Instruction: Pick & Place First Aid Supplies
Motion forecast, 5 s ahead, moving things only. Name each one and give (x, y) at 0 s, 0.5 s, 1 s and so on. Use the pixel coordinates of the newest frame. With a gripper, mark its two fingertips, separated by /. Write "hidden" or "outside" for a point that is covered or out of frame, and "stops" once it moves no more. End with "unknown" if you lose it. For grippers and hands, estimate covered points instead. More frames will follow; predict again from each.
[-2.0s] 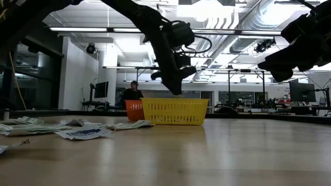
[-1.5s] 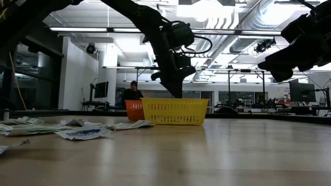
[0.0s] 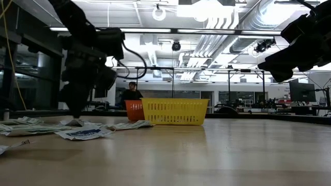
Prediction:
small white first aid packet: (76, 123) (76, 123) (76, 123) (76, 123) (76, 123) (82, 117) (116, 93) (145, 87) (167, 89) (182, 98) hidden
robot's left gripper: (78, 117)/(83, 110) (73, 125)/(79, 116) (77, 132)/(85, 123) (71, 134)/(77, 127) (71, 134)/(74, 132) (82, 127)/(82, 127) (115, 95)/(115, 95) (144, 83)/(144, 83) (165, 88)/(165, 88) (176, 96)/(176, 96) (174, 100)/(179, 98)

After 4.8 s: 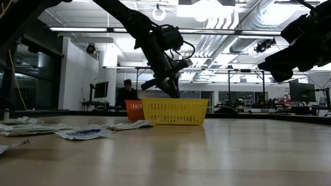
robot's left gripper: (176, 99)/(178, 99) (172, 96)/(179, 93) (160, 84)/(167, 82) (123, 89)/(129, 87) (87, 111)/(93, 105) (58, 106)/(64, 103) (36, 103)/(39, 104) (36, 109)/(38, 111) (38, 120)/(40, 122) (30, 126)/(30, 127) (35, 123)/(35, 123)

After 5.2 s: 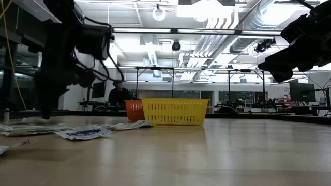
white wrapped bandage: (33, 120) (66, 104) (91, 102) (116, 100) (141, 98) hidden hidden hidden hidden hidden hidden
robot's left gripper: (46, 118)/(46, 118) (70, 102)/(70, 102) (104, 89)/(104, 89) (131, 86)/(131, 86) (143, 95)/(143, 95) (145, 97)/(145, 97) (135, 86)/(135, 87) (104, 82)/(104, 81) (58, 98)/(56, 96) (28, 113)/(21, 111) (37, 120)/(32, 121)

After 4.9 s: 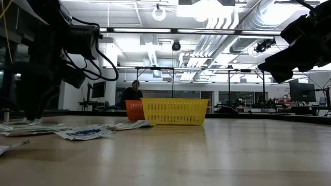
white wrapped bandage: (26, 122) (25, 121) (33, 119) (69, 112) (101, 88) (133, 88) (141, 96) (143, 99) hidden hidden hidden
robot's left gripper: (36, 119)/(31, 119) (33, 124)/(30, 125) (34, 124)/(34, 124) (72, 104)/(72, 104) (102, 82)/(102, 82) (130, 80)/(130, 80) (141, 91)/(141, 91) (142, 94)/(142, 94) (144, 95)/(144, 95) (145, 98)/(143, 99) (139, 87)/(137, 89)

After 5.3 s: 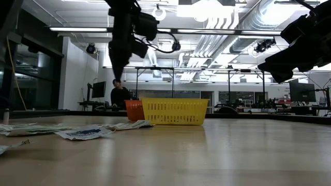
white wrapped bandage: hidden hidden hidden hidden hidden hidden hidden (5, 125) (46, 103) (96, 77) (131, 64)
robot's left gripper: (119, 81)/(118, 81) (80, 86)/(82, 87) (36, 90)/(45, 91) outside/(17, 94) outside outside outside outside (32, 102)/(33, 102) (112, 61)/(112, 61) (127, 65)/(127, 65)

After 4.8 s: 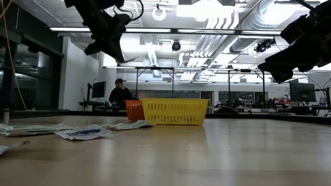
white wrapped bandage: (126, 61) (138, 68) (143, 81) (143, 88) (143, 93) (143, 98) (140, 99) stops
robot's left gripper: (123, 62)/(123, 62) (138, 67)/(138, 67) (145, 81)/(145, 81) (145, 88)/(145, 88) (142, 92)/(142, 92) (144, 96)/(143, 96) (139, 90)/(137, 93) (142, 83)/(140, 85) (128, 81)/(126, 80) (130, 87)/(122, 86) (127, 104)/(118, 105)

